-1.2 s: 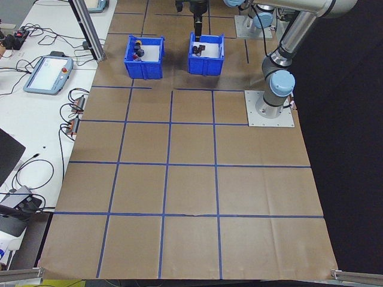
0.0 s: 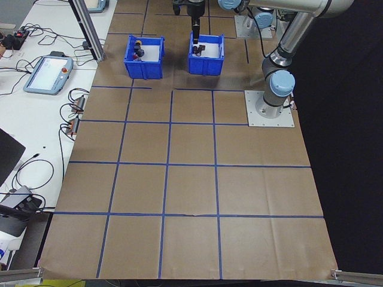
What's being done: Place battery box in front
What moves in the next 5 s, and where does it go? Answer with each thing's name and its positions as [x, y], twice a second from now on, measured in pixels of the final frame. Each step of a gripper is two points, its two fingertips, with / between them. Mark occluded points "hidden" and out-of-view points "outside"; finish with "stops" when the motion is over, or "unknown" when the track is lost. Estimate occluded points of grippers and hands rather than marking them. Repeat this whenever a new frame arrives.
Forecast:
blue bin with colored push buttons: [144, 57] [144, 57] [144, 57] [144, 57] [144, 57] [144, 57] [144, 57] [144, 57] [141, 51] [137, 40] [138, 18]
blue bin with dark batteries: [206, 54] [206, 54] [206, 54] [206, 54] [206, 54] [205, 54] [204, 54] [202, 53] [201, 52] [197, 52] [184, 58]
left gripper: outside outside outside [170, 16]/[177, 16] [157, 28]/[173, 29] [156, 37]/[171, 38] [156, 46]/[170, 46] [157, 54]/[168, 54] [153, 47]/[161, 47] [150, 39]/[155, 39] outside
right gripper: [196, 44]/[196, 39] [200, 44]/[205, 43] [204, 45]/[214, 47] [209, 47]/[222, 51] [217, 51]/[225, 52] [217, 51]/[223, 52] [217, 51]/[222, 51] [216, 50]/[220, 51] [215, 49]/[219, 50] [212, 50]/[216, 51] [200, 59]/[203, 59]

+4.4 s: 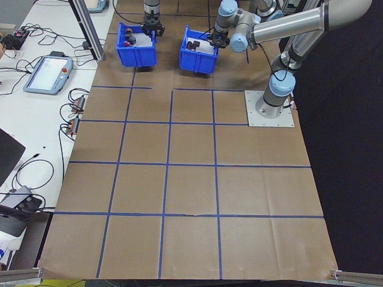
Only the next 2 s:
blue bin with colored push buttons: [137, 45] [138, 22] [140, 1] [157, 2] [173, 2]
blue bin with dark batteries: [199, 51] [187, 57] [174, 62] [163, 58] [151, 53]
right gripper: [215, 48]/[218, 49] [202, 57]/[206, 58] [189, 65]/[193, 65] [177, 60]/[180, 60] [164, 54]/[168, 55]

